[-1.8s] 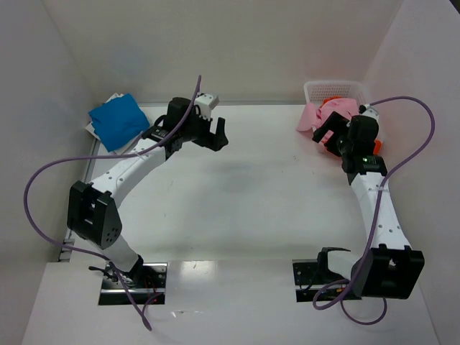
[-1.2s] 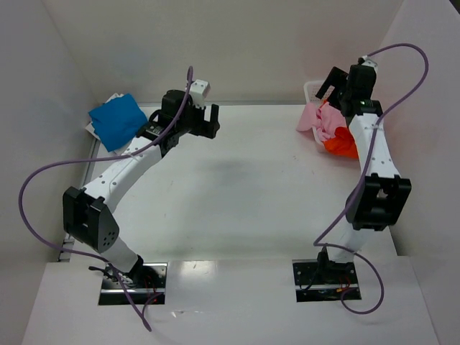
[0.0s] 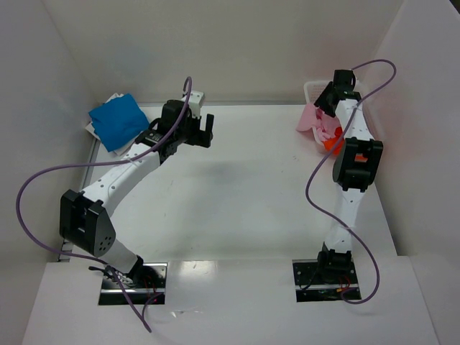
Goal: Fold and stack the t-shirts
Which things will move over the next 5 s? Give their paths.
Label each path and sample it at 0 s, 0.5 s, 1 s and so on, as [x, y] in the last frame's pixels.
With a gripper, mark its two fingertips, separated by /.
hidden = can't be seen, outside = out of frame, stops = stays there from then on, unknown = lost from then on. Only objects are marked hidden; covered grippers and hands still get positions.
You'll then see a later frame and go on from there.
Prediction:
pink t-shirt: [328, 121] [328, 121] [328, 119] [323, 111] [316, 112] [307, 120] [299, 126] [288, 131] [290, 131] [281, 130] [231, 115]
robot's left gripper: [189, 130]/[212, 136] [189, 130]/[212, 136] [193, 128]/[215, 134] [228, 124]/[242, 137] [267, 120]/[276, 137] [289, 128]/[304, 141] [300, 127]/[310, 132] [275, 130]/[285, 135] [263, 142]/[270, 145] [251, 132]/[251, 132] [189, 60]/[189, 60]
robot's right gripper: [317, 106]/[325, 112] [319, 112]/[322, 114] [325, 104]/[325, 104] [324, 58]/[324, 58] [303, 63]/[303, 63] [303, 63]/[303, 63] [303, 68]/[303, 68] [308, 66]/[308, 66] [298, 73]/[298, 73] [303, 78]/[303, 78] [274, 97]/[274, 97]

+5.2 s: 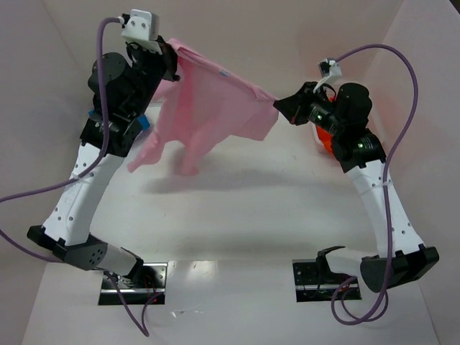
pink t-shirt: [203, 106] [228, 158] [233, 165] [233, 168] [233, 170] [233, 171] [233, 171] [233, 171] [233, 170] [237, 168] [243, 168]
robot's left gripper: [179, 42]/[179, 42] [225, 86]/[225, 86] [246, 104]/[246, 104] [254, 116]/[254, 116] [261, 127]/[261, 127] [263, 132]/[263, 132] [264, 132]/[264, 132] [260, 130]/[264, 135] [218, 136]/[234, 146] [189, 154]/[210, 158] [176, 166]/[196, 165]
robot's right gripper: [276, 102]/[276, 102] [277, 170]/[277, 170] [275, 162]/[294, 167] [268, 124]/[289, 126] [264, 117]/[280, 117] [260, 119]/[272, 119] [257, 124]/[264, 124] [264, 123]/[264, 123] [274, 119]/[274, 119] [284, 122]/[284, 122] [297, 122]/[297, 122]

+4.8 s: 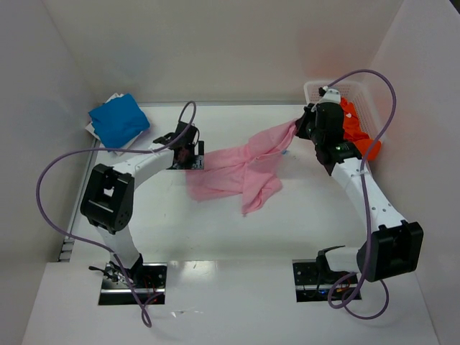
pink t-shirt: [241, 167] [246, 168] [246, 168] [246, 168] [239, 152] [238, 127] [232, 122] [220, 177] [222, 185] stops
robot's left gripper: [177, 168]/[199, 168] [181, 163]/[198, 161] [187, 164]/[198, 163] [193, 161]/[194, 161] [182, 126]/[182, 126] [153, 97]/[153, 97] [105, 74]/[105, 74] [140, 107]/[140, 107] [161, 125]/[161, 125] [167, 133]/[167, 133] [171, 130]/[171, 130]
robot's right gripper: [297, 122]/[297, 122] [296, 125]/[296, 125] [296, 125]/[296, 125] [296, 125]/[296, 125] [303, 111]/[303, 111] [320, 85]/[320, 85] [344, 83]/[344, 83] [304, 151]/[304, 151] [293, 159]/[293, 159] [286, 149]/[299, 156] [274, 142]/[287, 148]

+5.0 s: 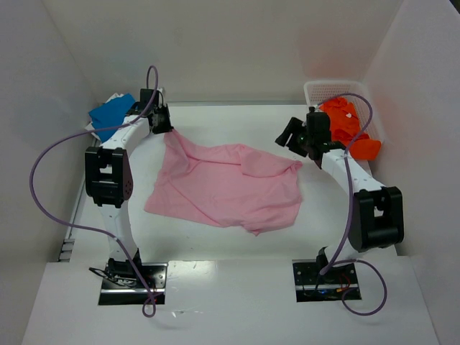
robot's right gripper: [276, 141]/[289, 147] [267, 162]/[279, 167] [271, 170]/[280, 174] [276, 156]/[276, 156] [276, 143]/[278, 143] [280, 143]/[293, 148] [274, 145]/[287, 149] [266, 155]/[276, 158] [270, 152]/[271, 152] [271, 140]/[271, 140] [277, 125]/[277, 125]

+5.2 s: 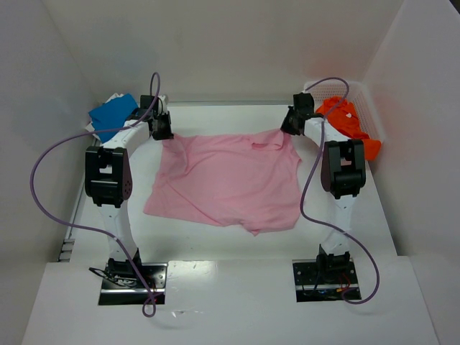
pink t-shirt: [226, 178] [226, 178] [226, 178] [226, 178] [226, 178] [226, 178] [226, 176] [226, 175] [219, 144] [221, 110] [219, 114]
robot's left gripper: [172, 137]/[172, 137] [171, 137]/[171, 137] [165, 137]/[165, 137] [165, 133]/[168, 133] [163, 136]/[173, 134] [157, 139]/[168, 137] [161, 142]/[170, 140] [167, 142]/[167, 142] [146, 97]/[146, 97] [135, 76]/[135, 76] [113, 81]/[113, 81]
robot's right gripper: [282, 130]/[282, 130] [281, 130]/[281, 130] [275, 132]/[284, 136] [277, 142]/[280, 143] [279, 141]/[279, 141] [279, 136]/[279, 136] [279, 136]/[279, 136] [280, 136]/[280, 136] [288, 96]/[288, 96] [302, 64]/[302, 64] [326, 56]/[326, 56]

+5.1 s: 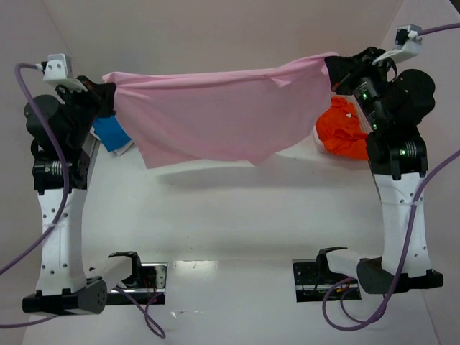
pink t-shirt: [219, 115] [216, 145] [214, 148] [217, 152] [220, 167] [216, 174] [217, 173] [219, 163] [218, 160] [215, 162] [214, 170]
robot's left gripper: [113, 83]/[113, 83] [108, 103]/[108, 103] [93, 106]/[93, 106] [74, 116]/[74, 116] [82, 104]/[82, 104] [129, 116]/[129, 116] [145, 128]/[145, 128] [150, 106]/[150, 106] [151, 109]/[151, 109] [149, 109]/[149, 109] [145, 126]/[145, 126]
robot's right gripper: [328, 56]/[328, 56] [318, 88]/[318, 88] [334, 80]/[334, 80] [361, 80]/[361, 80] [361, 86]/[361, 86] [307, 123]/[307, 123] [295, 136]/[295, 136] [290, 110]/[290, 110] [282, 109]/[282, 109] [277, 130]/[277, 130] [273, 147]/[273, 147]

